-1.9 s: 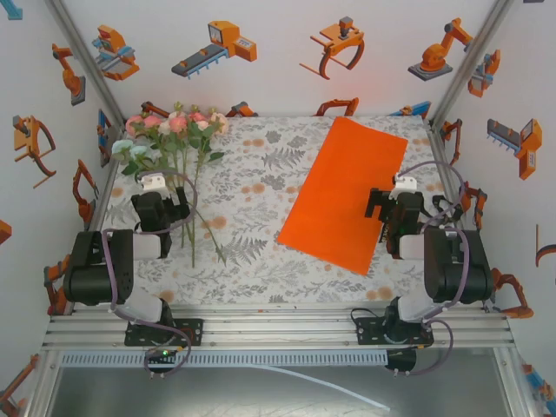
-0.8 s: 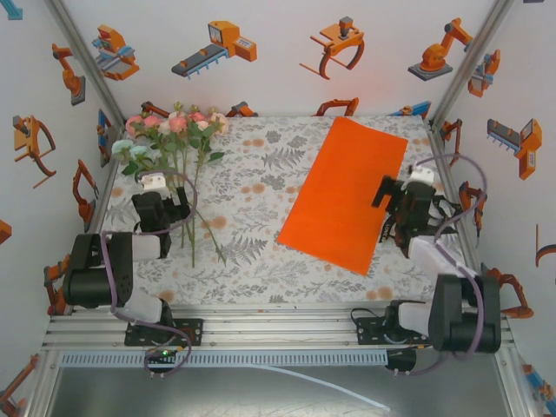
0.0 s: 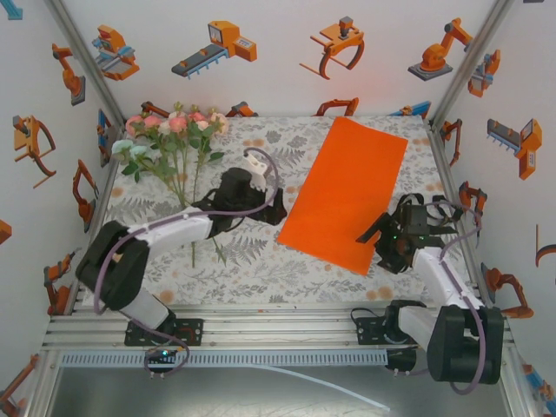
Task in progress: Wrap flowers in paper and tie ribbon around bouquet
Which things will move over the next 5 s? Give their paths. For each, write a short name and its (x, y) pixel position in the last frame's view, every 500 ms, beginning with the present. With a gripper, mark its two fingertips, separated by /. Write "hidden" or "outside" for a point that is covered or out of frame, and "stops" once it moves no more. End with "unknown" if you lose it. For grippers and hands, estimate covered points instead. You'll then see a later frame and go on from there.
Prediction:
orange wrapping paper: (344, 195) (342, 195) (343, 193) (344, 191) (338, 190) (332, 188) (326, 187) (303, 190) (304, 196) (306, 202) (302, 198)
robot's left gripper: (262, 190)/(287, 199) (280, 210)/(302, 220) (286, 211)/(307, 221) (322, 213)/(340, 237) (335, 224)/(335, 224) (300, 179)/(300, 179) (249, 168)/(249, 168) (202, 176)/(208, 173) (201, 158)/(211, 155) (239, 189)/(243, 189) (233, 179)/(236, 178)
robot's right gripper: (370, 232)/(388, 253) (367, 228)/(378, 243) (368, 228)/(370, 231) (361, 221)/(361, 221) (351, 207)/(356, 214) (378, 200)/(378, 200) (355, 224)/(355, 224) (338, 247)/(338, 247) (363, 213)/(363, 213) (361, 226)/(361, 226) (356, 228)/(356, 228)

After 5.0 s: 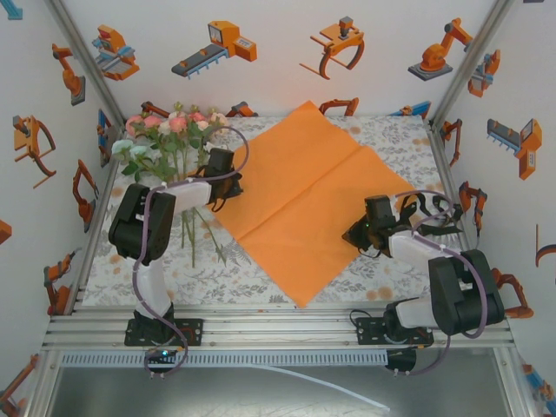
pale blue flower stem: (162, 187) (162, 187) (162, 187) (162, 187) (161, 174) (217, 132) (270, 136) (281, 157) (286, 166) stops
robot's left gripper: (233, 179)/(236, 178) (221, 167)/(230, 164) (161, 169)/(173, 164) (165, 187)/(172, 182) (163, 174)/(164, 174) (198, 135)/(198, 135) (269, 141)/(269, 141) (280, 149)/(281, 147) (246, 129)/(254, 125) (168, 164)/(176, 161) (187, 186)/(195, 184)
robot's right gripper: (355, 228)/(355, 228) (352, 223)/(352, 223) (339, 192)/(345, 197) (336, 195)/(343, 200) (334, 196)/(341, 200) (340, 191)/(350, 198) (346, 195)/(363, 207) (346, 198)/(363, 210) (346, 197)/(363, 209) (336, 198)/(353, 209) (335, 197)/(352, 208)

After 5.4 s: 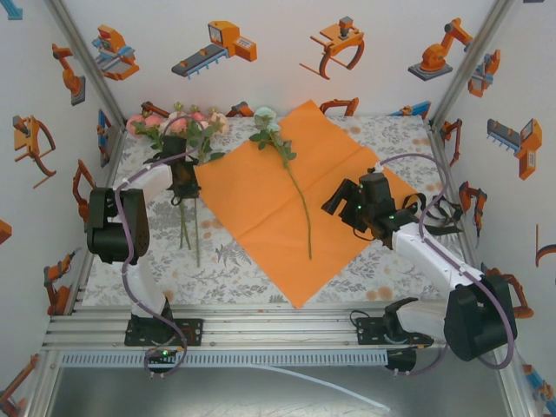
pale blue flower stem: (287, 166) (287, 166) (287, 166) (287, 166) (287, 166) (287, 166) (287, 167) (288, 167) (282, 171) stops
peach flower stem: (202, 169) (184, 147) (207, 103) (315, 123) (311, 149) (312, 152) (313, 156) (314, 160) (308, 163) stops
robot's left gripper: (191, 184)/(194, 183) (178, 167)/(179, 166) (205, 136)/(206, 135) (304, 142)/(304, 142) (302, 162)/(304, 161) (283, 150)/(290, 148) (217, 174)/(217, 174) (217, 186)/(217, 186) (208, 200)/(208, 200) (172, 166)/(175, 165) (158, 176)/(163, 172)
robot's right gripper: (334, 196)/(352, 207) (334, 196)/(352, 207) (334, 196)/(351, 207) (336, 196)/(353, 208) (337, 202)/(354, 213) (341, 202)/(359, 214) (371, 209)/(371, 209) (368, 210)/(368, 210) (365, 207)/(366, 207) (357, 190)/(364, 196) (332, 199)/(342, 205)

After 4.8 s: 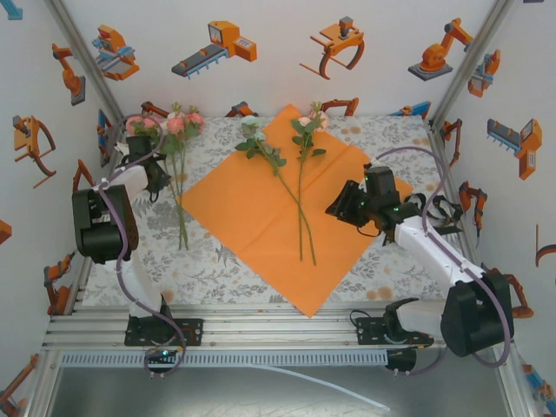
pink flower stem: (162, 164) (162, 164) (162, 164) (158, 166) (187, 147) (262, 122) (295, 140) (294, 152) stops
coral pink flower stem: (183, 162) (183, 162) (183, 162) (183, 162) (183, 162) (183, 162) (183, 162) (183, 162) (183, 162) (183, 155) (182, 147)
robot's left gripper: (154, 177)/(159, 174) (159, 176)/(165, 172) (159, 176)/(165, 172) (164, 173)/(164, 173) (172, 133)/(172, 133) (284, 137)/(284, 137) (297, 158)/(297, 158) (286, 150)/(295, 148) (164, 134)/(172, 131) (177, 151)/(185, 150) (182, 158)/(182, 158)

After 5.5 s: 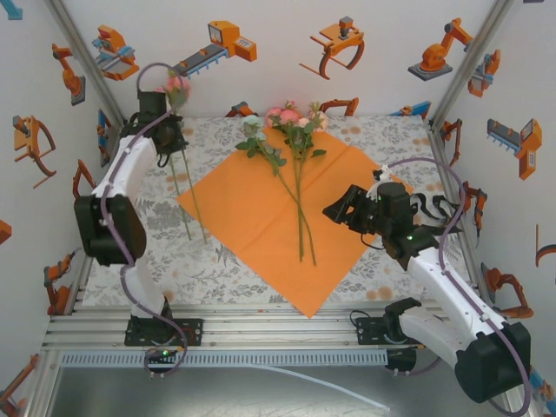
coral pink flower stem: (181, 139) (285, 116) (282, 151) stops
white flower stem: (172, 159) (172, 159) (172, 159) (172, 159) (172, 159) (172, 159) (172, 159) (172, 156) (172, 146) (225, 146) (291, 148)
robot's left gripper: (178, 134)/(178, 134) (283, 113)/(283, 113) (279, 148)/(279, 148) (273, 147)/(280, 142) (182, 109)/(188, 106) (160, 140)/(168, 138) (162, 147)/(170, 145) (164, 144)/(169, 143) (168, 138)/(168, 138) (175, 84)/(175, 84) (328, 122)/(328, 122)

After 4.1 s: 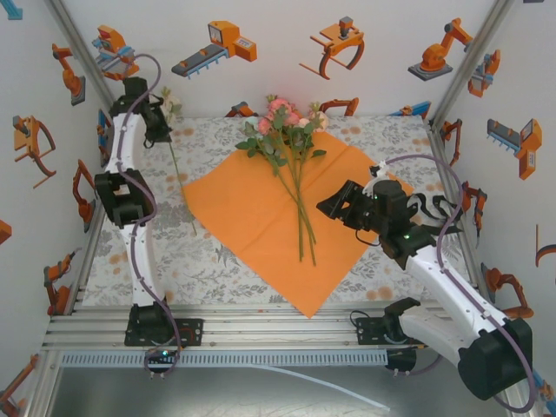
white flower stem: (172, 144) (238, 147) (304, 149) (318, 155) (320, 161) (320, 167) stops
robot's left gripper: (165, 127)/(165, 127) (215, 84)/(215, 84) (321, 130)/(321, 130) (311, 139)/(313, 139) (303, 128)/(311, 127) (247, 184)/(260, 186) (257, 225)/(273, 249) (277, 263)/(283, 294) (292, 263)/(297, 293) (299, 271)/(300, 274) (294, 251)/(294, 251)
robot's right gripper: (330, 192)/(343, 199) (331, 191)/(344, 198) (336, 195)/(349, 203) (337, 198)/(350, 206) (344, 201)/(359, 209) (347, 232)/(362, 243) (322, 258)/(334, 267) (329, 259)/(329, 259) (328, 252)/(328, 252) (329, 228)/(349, 230) (312, 272)/(322, 247)

